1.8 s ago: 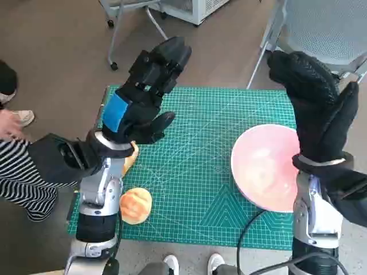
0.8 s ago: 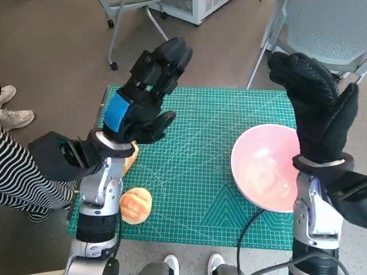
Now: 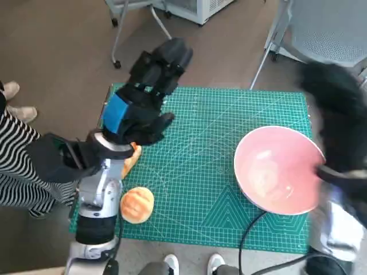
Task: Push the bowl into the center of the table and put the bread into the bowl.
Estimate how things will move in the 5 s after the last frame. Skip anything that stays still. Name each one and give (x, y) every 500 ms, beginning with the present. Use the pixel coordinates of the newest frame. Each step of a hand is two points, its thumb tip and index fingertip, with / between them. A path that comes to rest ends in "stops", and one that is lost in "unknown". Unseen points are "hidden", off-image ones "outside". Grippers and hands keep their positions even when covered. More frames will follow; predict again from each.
pink bowl: (278, 167) (278, 167) (278, 167) (274, 165) (271, 162) (258, 158) (237, 155) (224, 153) (217, 151) (212, 150) (212, 150)
hand on the left: (172, 116)/(181, 41) (169, 116)/(177, 43) (169, 115)/(176, 43) (165, 116)/(173, 43) (162, 117)/(170, 43) (158, 118)/(164, 43) (156, 118)/(157, 44) (155, 119)/(154, 45) (154, 121)/(152, 46) (154, 121)/(152, 47) (159, 120)/(160, 45)
hand on the right: (366, 97)/(310, 66) outside outside outside (342, 143)/(315, 129) (329, 135)/(303, 124) (308, 124)/(282, 113) (302, 112)/(275, 102) (306, 101)/(276, 90) (327, 92)/(288, 77) (346, 90)/(288, 64)

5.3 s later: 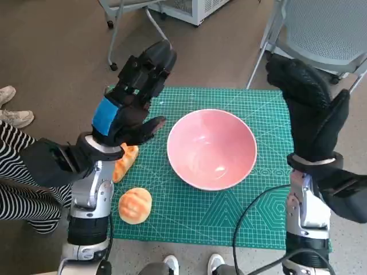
hand on the left: (163, 119)/(167, 42) (165, 118)/(170, 39) (148, 122)/(154, 47) (125, 128)/(134, 58) (103, 135)/(113, 69) (107, 150)/(115, 94) (121, 161)/(121, 115) (127, 163)/(124, 122) (132, 164)/(127, 127) (131, 164)/(130, 133) (128, 164)/(127, 135)
hand on the right: (346, 92)/(278, 59) (338, 85)/(272, 58) (334, 85)/(269, 58) (331, 85)/(268, 58) (328, 85)/(266, 58) (330, 85)/(266, 58) (333, 82)/(267, 56) (334, 81)/(267, 56) (335, 81)/(268, 57) (335, 87)/(268, 63) (336, 89)/(269, 65)

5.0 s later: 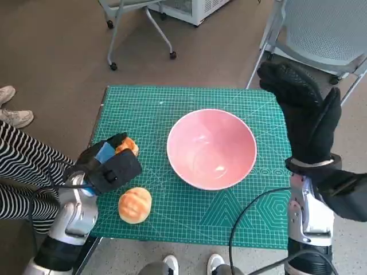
oblong bread roll: (119, 160) (119, 158) (119, 157) (121, 149) (128, 131) (138, 111) (181, 107) (210, 116) (212, 127) (214, 138) (215, 150)
hand on the left: (128, 164)/(127, 135) (127, 163)/(129, 135) (127, 162)/(131, 136) (130, 156)/(134, 128) (137, 144)/(143, 110) (146, 128)/(155, 90) (184, 127)/(205, 89) (210, 136)/(236, 103) (203, 142)/(231, 104) (196, 149)/(225, 105) (178, 155)/(210, 105)
hand on the right: (336, 89)/(269, 65) (336, 89)/(269, 65) (337, 90)/(269, 65) (338, 89)/(269, 65) (340, 89)/(270, 65) (341, 89)/(272, 65) (342, 90)/(272, 65) (346, 92)/(275, 67) (347, 94)/(276, 68) (347, 96)/(278, 68) (347, 98)/(278, 69)

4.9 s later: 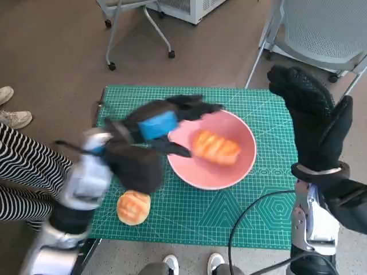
oblong bread roll: (216, 147) (212, 162) (212, 160) (215, 151) stops
round bread bun: (135, 206) (135, 206) (135, 206) (135, 206) (135, 206) (135, 206) (135, 206) (134, 204) (128, 190) (131, 151) (169, 137)
hand on the left: (190, 154)/(221, 107) (133, 160)/(162, 101) (104, 184)/(137, 129) (99, 208)/(138, 158) (107, 221)/(146, 172) (120, 233)/(159, 187) (128, 238)/(165, 196) (130, 223)/(158, 202) (127, 206)/(149, 191) (132, 173)/(151, 155) (169, 159)/(191, 141)
hand on the right: (348, 97)/(279, 69) (344, 98)/(276, 70) (343, 96)/(275, 69) (343, 94)/(274, 68) (342, 93)/(273, 69) (346, 93)/(275, 69) (347, 93)/(276, 70) stops

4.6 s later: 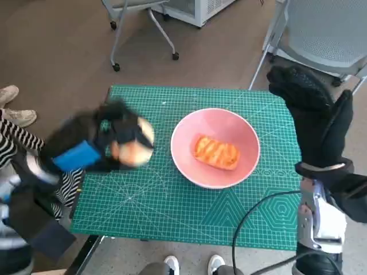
round bread bun: (132, 142) (179, 135) (225, 128) (219, 145) (207, 161) (201, 166) stops
hand on the left: (133, 166)/(153, 147) (178, 157)/(201, 140) (222, 147)/(249, 132) (214, 163)/(248, 141) (208, 166)/(249, 130) (208, 138)/(238, 74) (201, 115)/(218, 34) (187, 107)/(199, 22) (173, 98)/(180, 9) (176, 102)/(185, 14) (178, 106)/(189, 18)
hand on the right: (348, 92)/(278, 69) (350, 94)/(279, 69) (352, 96)/(281, 69) (356, 99)/(285, 70) (356, 99)/(286, 70) (356, 89)/(283, 62) (356, 78)/(280, 52) (356, 70)/(277, 44) (357, 62)/(275, 36) (355, 62)/(274, 35) (353, 61)/(273, 35)

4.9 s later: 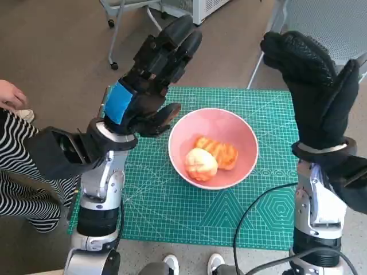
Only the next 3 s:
hand on the left: (178, 106)/(189, 18) (177, 106)/(187, 18) (176, 107)/(184, 18) (185, 103)/(184, 24) (189, 102)/(186, 28) (189, 103)/(186, 30) (188, 103)/(185, 32)
hand on the right: (354, 61)/(273, 35) (351, 61)/(272, 36) (349, 61)/(271, 37) (348, 61)/(271, 37) (348, 62)/(271, 38) (347, 63)/(271, 40) (347, 66)/(271, 42)

